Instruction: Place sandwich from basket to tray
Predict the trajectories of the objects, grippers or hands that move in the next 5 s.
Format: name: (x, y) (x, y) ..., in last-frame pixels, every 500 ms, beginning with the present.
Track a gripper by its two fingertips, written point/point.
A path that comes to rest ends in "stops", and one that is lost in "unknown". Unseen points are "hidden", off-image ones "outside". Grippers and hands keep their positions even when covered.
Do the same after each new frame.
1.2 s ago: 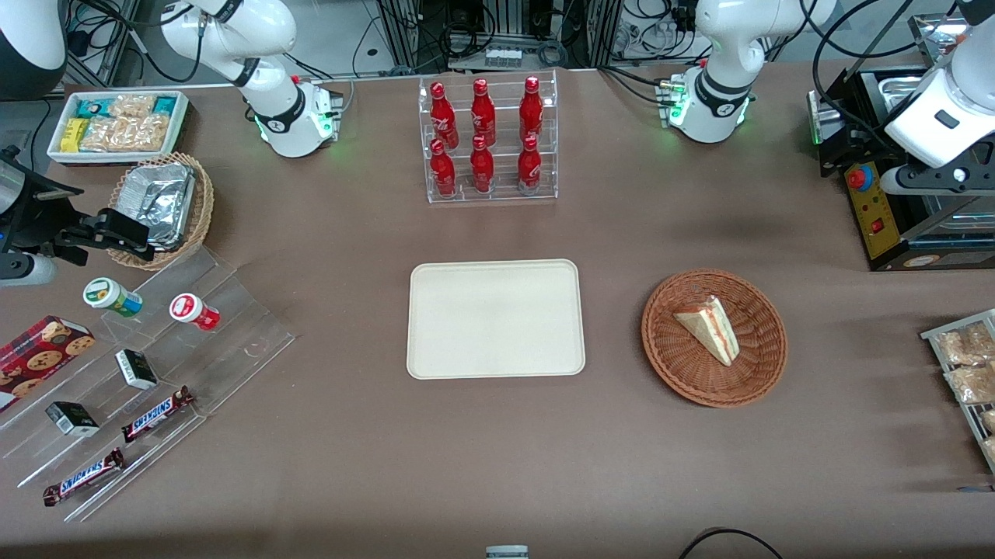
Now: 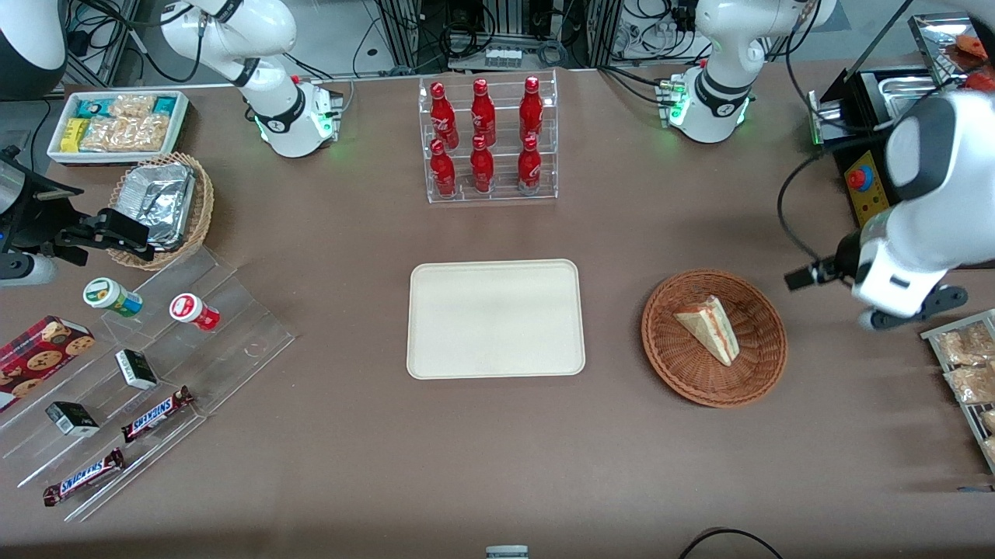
wrapped triangular sandwich: (709, 329) (709, 329) (709, 329) (709, 329) (709, 329) (709, 329) (712, 327) (699, 320) (636, 316) (553, 325) (525, 324)
gripper: (791, 282)/(842, 265) (752, 335)/(788, 304) (716, 338)/(744, 305) (712, 337)/(736, 304) (705, 337)/(729, 305) (689, 336)/(713, 306) (698, 326)/(708, 313) (724, 305)/(732, 298) (628, 288)/(637, 282) (543, 305)/(552, 302) (515, 302)/(524, 300)

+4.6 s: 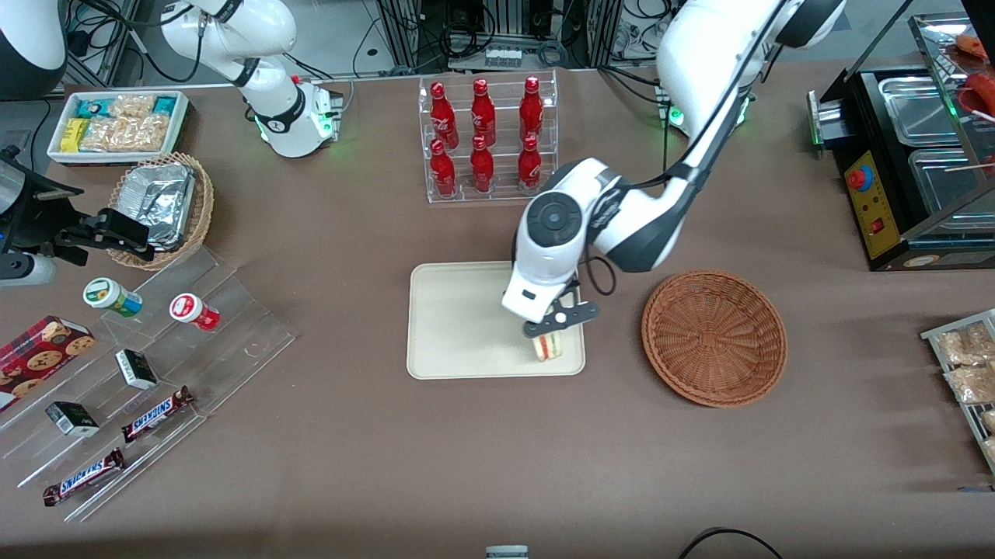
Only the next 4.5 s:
wrapped triangular sandwich: (543, 326) (520, 323) (509, 316) stops
gripper: (534, 305)/(544, 303) (513, 304)/(522, 302) (505, 299)/(512, 298) (494, 298)/(530, 294) (530, 271)/(579, 260) (586, 260)/(638, 242) (668, 253)/(725, 236) (755, 226)/(817, 214) (811, 211)/(873, 205) (816, 212)/(880, 208)

